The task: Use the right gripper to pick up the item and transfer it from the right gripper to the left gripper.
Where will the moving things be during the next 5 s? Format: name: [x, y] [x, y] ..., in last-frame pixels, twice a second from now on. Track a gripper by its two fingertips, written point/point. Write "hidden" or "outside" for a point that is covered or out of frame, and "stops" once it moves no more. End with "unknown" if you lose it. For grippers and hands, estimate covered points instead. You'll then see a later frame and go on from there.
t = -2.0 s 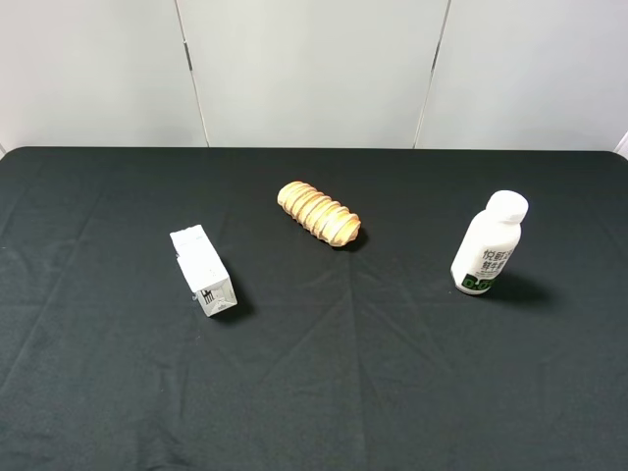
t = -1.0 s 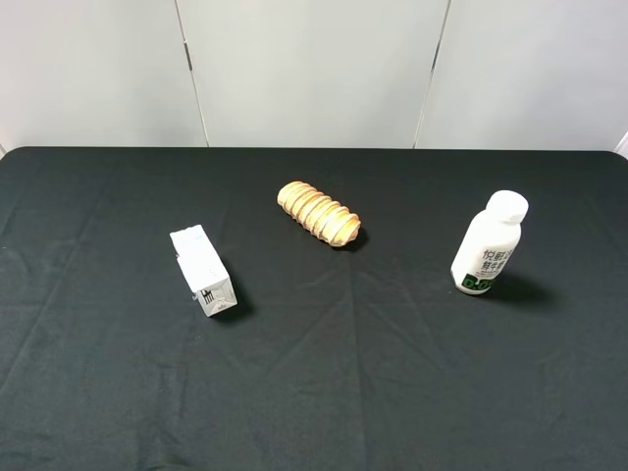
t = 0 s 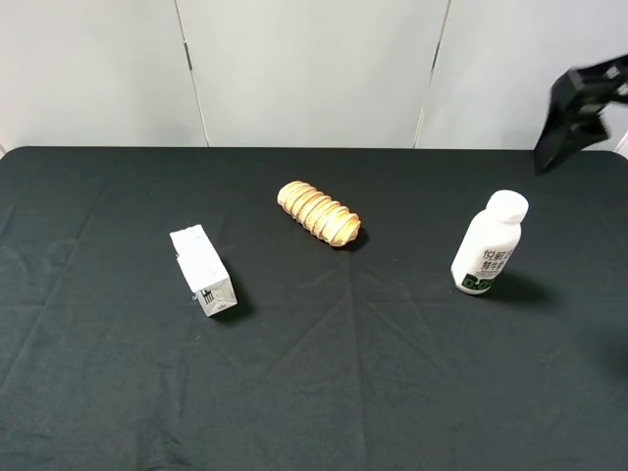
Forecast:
white milk bottle: [489, 243] [489, 243] [489, 243] [489, 243] [489, 243] [490, 243] [493, 235] [494, 160] [458, 127] [388, 133] [345, 135]
right gripper: [538, 173]/[626, 175] [498, 195]/[583, 192] [472, 214]/[551, 209] [463, 231]/[539, 225] [455, 247]/[527, 241] [462, 249]/[519, 243] [472, 238]/[516, 233] [472, 159]/[523, 159] [437, 121]/[486, 128] [370, 130]/[423, 132] [327, 130]/[382, 132]

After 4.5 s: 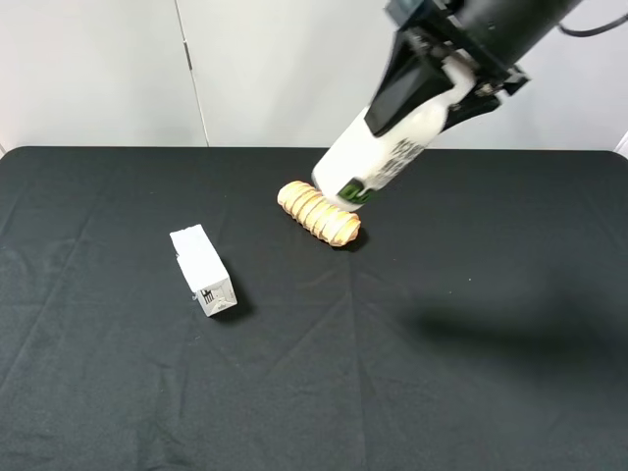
white milk bottle: [390, 132] [347, 135] [309, 140] [287, 151] [278, 146] [272, 135] [270, 128] [268, 124] [267, 122] [269, 123] [272, 124]
left gripper: outside outside outside outside [80, 129]/[139, 219] [154, 124]/[208, 221] [214, 120]/[263, 218] [238, 120]/[277, 202] [245, 122]/[275, 185] stops
right gripper: [372, 130]/[425, 132] [328, 130]/[384, 132] [291, 133]/[348, 134] [271, 143]/[328, 143] [263, 137]/[319, 138] [255, 126]/[313, 127] [252, 119]/[310, 121] [250, 116]/[308, 118] [249, 115]/[307, 117] [243, 102]/[313, 120] [257, 101]/[331, 121]

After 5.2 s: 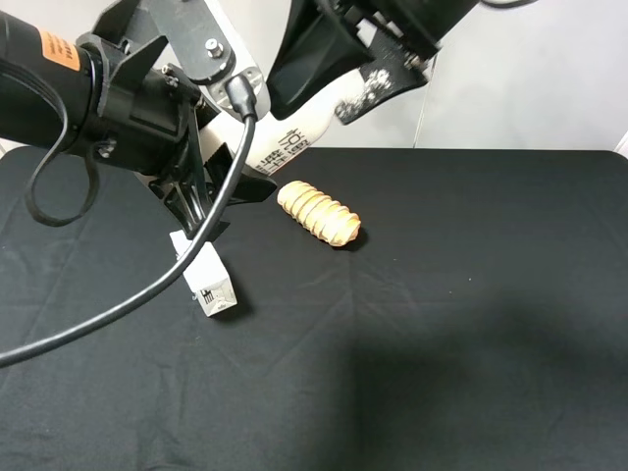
white milk bottle: [273, 124] [275, 117] [275, 117] [275, 114] [276, 109] [276, 109] [276, 109] [257, 110] [162, 114] [67, 118] [60, 162]
left gripper: [246, 126]/[275, 188] [248, 120]/[277, 183] [248, 120]/[277, 183] [249, 118]/[277, 180] [250, 114]/[279, 177] [250, 114]/[279, 177] [250, 114]/[279, 177] [231, 116]/[261, 175] [137, 125]/[174, 169] [43, 135]/[87, 162] [40, 175]/[81, 194]
right gripper: [275, 114]/[341, 118] [340, 79]/[408, 72] [501, 130]/[547, 113] [622, 152]/[626, 147] outside outside outside outside outside outside outside

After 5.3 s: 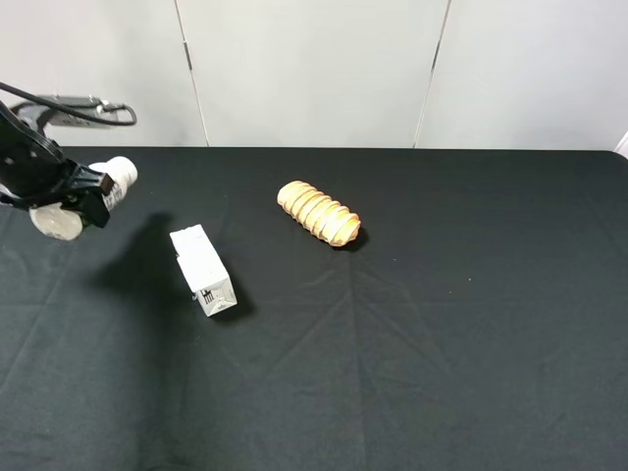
white milk bottle: [83, 198] [89, 219] [92, 226] [94, 239] stops
left gripper: [67, 207]/[103, 225] [73, 227]/[108, 243] [76, 233]/[112, 249] [52, 243]/[125, 246] [50, 243]/[126, 246] [21, 199]/[107, 205] [2, 142]/[26, 151] outside outside outside outside

